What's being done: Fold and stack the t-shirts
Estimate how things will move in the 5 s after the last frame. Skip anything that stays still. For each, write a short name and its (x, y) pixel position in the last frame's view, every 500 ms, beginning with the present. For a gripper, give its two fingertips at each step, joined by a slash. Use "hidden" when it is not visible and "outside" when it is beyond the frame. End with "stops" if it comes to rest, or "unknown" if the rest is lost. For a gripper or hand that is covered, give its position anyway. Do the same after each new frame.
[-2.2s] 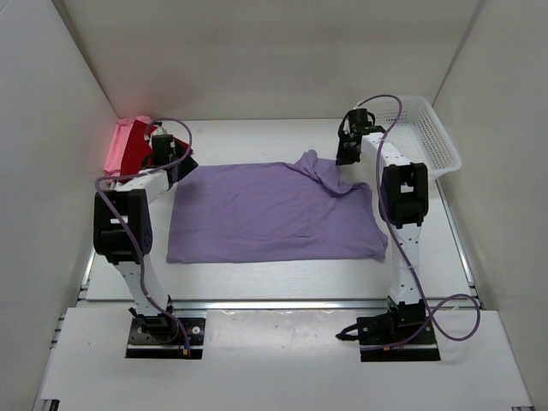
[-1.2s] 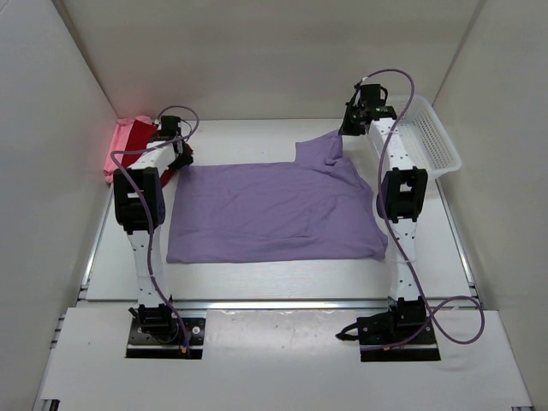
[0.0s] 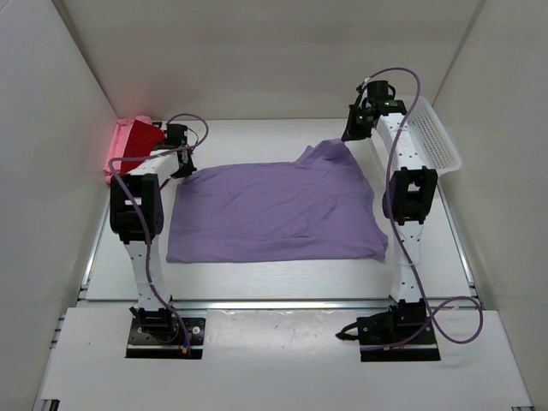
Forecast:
purple t-shirt: (278, 209) (276, 216) (277, 224) stops
robot's left gripper: (185, 174)/(185, 174) (179, 178)/(179, 178) (177, 190)/(177, 190) (175, 200)/(175, 200) (169, 208)/(176, 200) (231, 206)/(238, 204) (202, 210)/(206, 205) (186, 225)/(189, 221) (184, 224)/(186, 221) (201, 208)/(203, 204) (195, 225)/(197, 221)
robot's right gripper: (342, 138)/(342, 138) (350, 168)/(350, 168) (362, 198)/(362, 198) (374, 227)/(374, 227) (369, 236)/(375, 237) (328, 205)/(335, 205) (322, 207)/(329, 207) (323, 208)/(323, 208) (317, 227)/(317, 227) (306, 251)/(311, 250) (335, 220)/(335, 220)

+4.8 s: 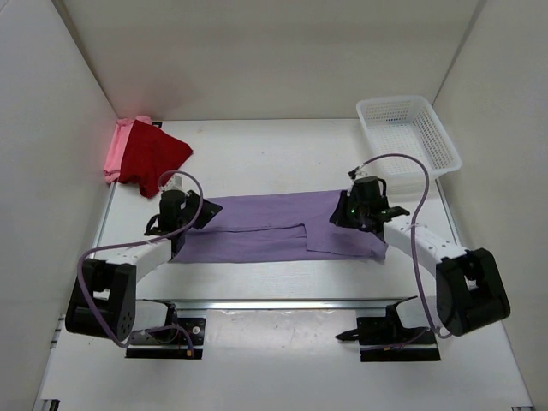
purple t-shirt: (277, 227) (277, 227) (272, 217) (255, 189) (256, 187) (260, 189) (271, 194) (293, 205) (292, 204) (290, 200) (288, 197)
robot's left gripper: (217, 210)/(220, 207) (187, 230)/(189, 227) (227, 198)/(230, 195) (234, 215)/(238, 213) (228, 222)/(232, 221) (227, 222)/(232, 220) (229, 224)/(234, 223) (228, 244)/(239, 242) (229, 258)/(239, 256) (230, 263)/(242, 261) (239, 264)/(250, 263)
robot's right gripper: (329, 220)/(329, 220) (334, 221)/(334, 221) (320, 198)/(320, 198) (291, 145)/(292, 145) (268, 199)/(269, 199) (257, 223)/(264, 224) (287, 226)/(287, 226) (320, 180)/(328, 183) (328, 156)/(332, 158) (306, 148)/(313, 149) (331, 168)/(338, 168)

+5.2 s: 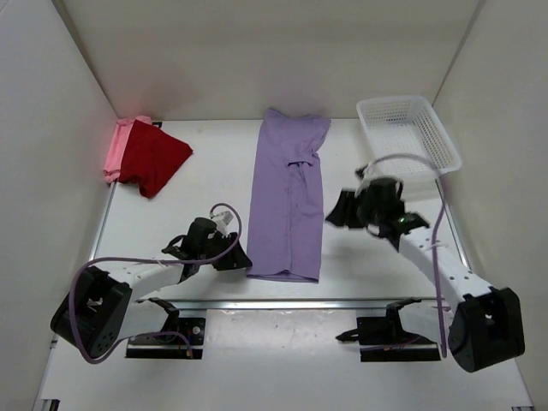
purple t-shirt: (288, 195) (288, 196) (286, 201) (284, 205) (286, 190) (288, 180) (288, 180) (287, 181) (283, 183) stops
robot's left gripper: (242, 265)/(252, 264) (248, 270)/(250, 270) (245, 279)/(245, 279) (242, 265)/(242, 265) (245, 199)/(245, 199) (250, 188)/(250, 188) (243, 176)/(249, 173) (255, 220)/(259, 218) (255, 230)/(258, 229) (243, 227)/(248, 224) (240, 237)/(248, 232)
robot's right gripper: (325, 220)/(334, 221) (315, 271)/(321, 272) (314, 283)/(314, 283) (322, 264)/(322, 264) (326, 196)/(326, 196) (325, 187)/(325, 187) (329, 169)/(329, 169) (288, 198)/(288, 198) (283, 176)/(283, 176) (299, 190)/(299, 190) (316, 232)/(316, 232)

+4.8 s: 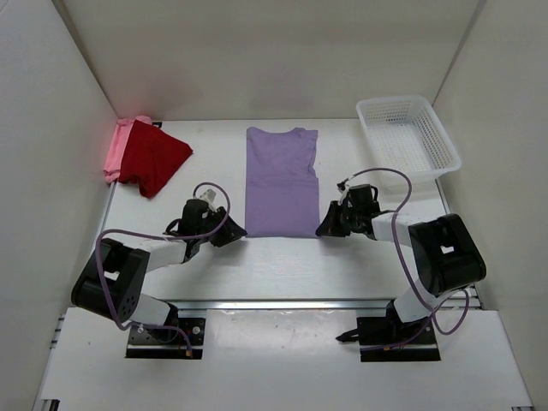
purple t-shirt: (282, 183) (282, 183) (282, 183) (282, 217) (289, 207) (287, 191) (283, 179) (283, 178) (289, 173) (283, 161) (222, 153)
robot's left gripper: (240, 236)/(247, 232) (242, 236)/(250, 232) (250, 231)/(250, 231) (243, 257)/(243, 257) (245, 227)/(245, 227) (247, 167)/(247, 167) (236, 160)/(243, 155) (234, 185)/(250, 175) (263, 185)/(264, 184) (269, 126)/(269, 125) (134, 146)/(145, 125)
robot's right gripper: (316, 232)/(316, 232) (318, 228)/(323, 229) (316, 231)/(317, 232) (313, 267)/(313, 267) (323, 219)/(323, 219) (320, 161)/(320, 161) (314, 136)/(319, 138) (312, 160)/(312, 160) (307, 192)/(312, 192) (326, 224)/(331, 225) (314, 237)/(319, 237)

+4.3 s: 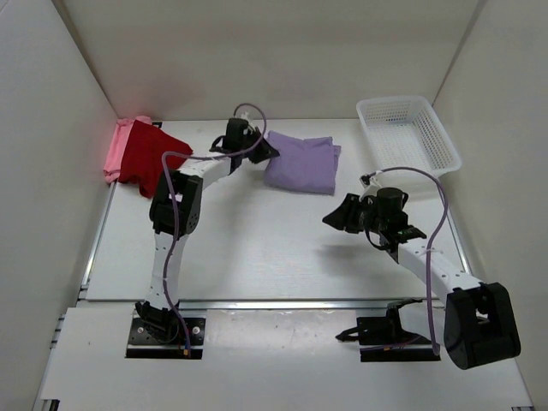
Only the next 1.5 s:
purple t-shirt: (301, 164) (240, 155) (180, 147) (152, 143)
robot's left gripper: (277, 151)/(277, 151) (159, 116)/(171, 102) (146, 172)/(160, 150) (239, 232)/(261, 228)
robot's right gripper: (323, 219)/(328, 220) (317, 234)/(322, 235) (303, 253)/(322, 253) (289, 273)/(306, 267)

